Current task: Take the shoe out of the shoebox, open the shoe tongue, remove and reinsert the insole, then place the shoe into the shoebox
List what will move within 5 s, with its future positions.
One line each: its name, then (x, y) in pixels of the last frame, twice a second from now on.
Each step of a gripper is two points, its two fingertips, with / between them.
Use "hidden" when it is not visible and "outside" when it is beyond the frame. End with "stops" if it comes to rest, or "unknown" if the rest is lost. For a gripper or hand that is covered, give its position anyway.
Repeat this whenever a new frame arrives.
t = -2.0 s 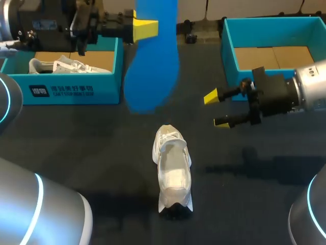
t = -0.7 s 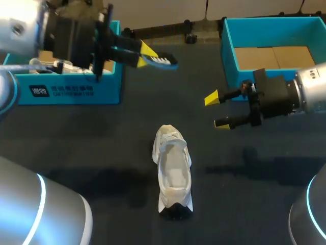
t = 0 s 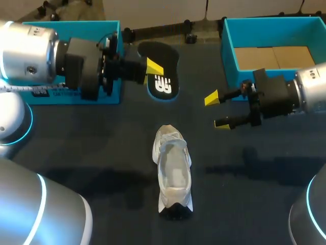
black and blue insole: (160, 70) (166, 84) (169, 97) (167, 104) (172, 108) (175, 108) (177, 108) (178, 107) (178, 106) stops
robot's left gripper: (163, 73)/(162, 75) (169, 93)/(169, 94) (172, 107)/(171, 108) (170, 114)/(170, 114) (175, 119)/(175, 119) (179, 117)/(179, 118) (181, 116)/(181, 117) (183, 116)/(183, 116) stops
robot's right gripper: (205, 104)/(214, 124) (205, 104)/(214, 124) (205, 99)/(212, 118) (204, 95)/(211, 113) (195, 87)/(202, 104) (189, 87)/(196, 103) (186, 89)/(192, 106) (181, 96)/(184, 104) (179, 98)/(181, 104) (180, 98)/(181, 101) (179, 98)/(180, 99)

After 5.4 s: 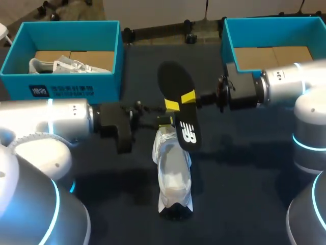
robot's left gripper: (178, 108)/(172, 120) (156, 94)/(144, 112) (140, 72)/(121, 90) (150, 60)/(123, 76) (166, 59)/(134, 70) (183, 59)/(148, 65) (198, 53)/(164, 60) (179, 55)/(146, 69) (163, 60)/(138, 83) (146, 65)/(130, 92) (136, 66)/(133, 95)

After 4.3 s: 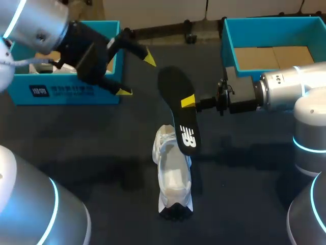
black and blue insole: (179, 109) (178, 109) (177, 108) (175, 110) (172, 113) (169, 116) (169, 118) (169, 118) (169, 118) (168, 120) (168, 123)
robot's left gripper: (153, 65)/(132, 91) (139, 66)/(131, 94) (132, 72)/(135, 99) (132, 79)/(140, 104) (139, 83)/(144, 108) (150, 88)/(153, 112) (160, 94)/(160, 111) (163, 97)/(163, 109) (166, 96)/(166, 107) (168, 98)/(168, 107) (169, 103)/(169, 105)
robot's right gripper: (182, 105)/(182, 106) (182, 105)/(182, 106) (180, 104)/(180, 104) (176, 106)/(176, 107) (174, 108)/(174, 109) (170, 113)/(170, 114) stops

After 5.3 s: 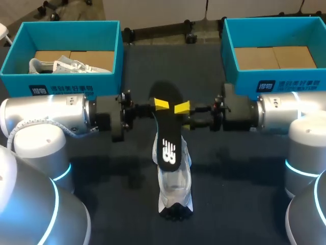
black and blue insole: (168, 125) (156, 138) (145, 151) (142, 170) (142, 176) (138, 184) (136, 190) (135, 204) (138, 208) (139, 211) (144, 209)
robot's left gripper: (168, 107)/(168, 109) (157, 122)/(157, 124) (147, 132)/(147, 133) (151, 151)/(151, 153) (151, 154)/(150, 156) (150, 166)/(150, 168) (149, 168)/(148, 170) (149, 187)/(149, 189) (152, 190)/(152, 192) (153, 195)/(152, 197) (157, 191)/(156, 193)
robot's right gripper: (176, 112)/(177, 122) (204, 119)/(201, 131) (219, 118)/(212, 130) (241, 144)/(234, 143) (238, 141)/(236, 135) (233, 151)/(232, 135) (230, 158)/(228, 136) (227, 180)/(223, 154) (222, 193)/(219, 165) (216, 195)/(212, 166) (208, 195)/(205, 167)

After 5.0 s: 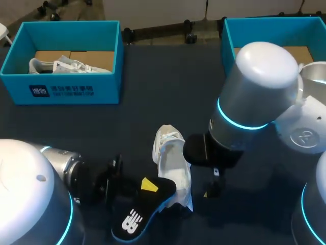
black and blue insole: (144, 209) (150, 210) (157, 206) (163, 203) (167, 198) (170, 195) (171, 190) (173, 186) (175, 182) stops
robot's left gripper: (157, 191)/(156, 193) (162, 193)/(162, 195) (167, 191)/(166, 193) (171, 189)/(171, 191) (174, 185)/(174, 188) (173, 183)/(173, 185) (173, 181)/(173, 183) (173, 177)/(173, 179) (174, 175)/(174, 177) (174, 171)/(174, 178) (175, 168)/(175, 178)

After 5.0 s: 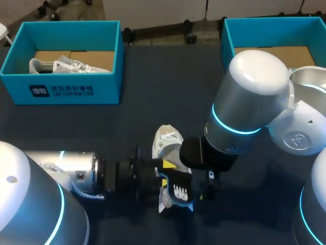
black and blue insole: (177, 184) (177, 180) (178, 181) (176, 182) (174, 179) (174, 179) (174, 176) (173, 174) (173, 171) (173, 168) (174, 167)
robot's left gripper: (175, 168)/(175, 178) (180, 167)/(179, 178) (183, 173)/(182, 179) (182, 177)/(181, 180) (178, 173)/(178, 175) (180, 171)/(179, 176) (181, 171)/(181, 180) (181, 177)/(180, 179) (178, 172)/(178, 174) (180, 171)/(180, 173) (179, 170)/(178, 178)

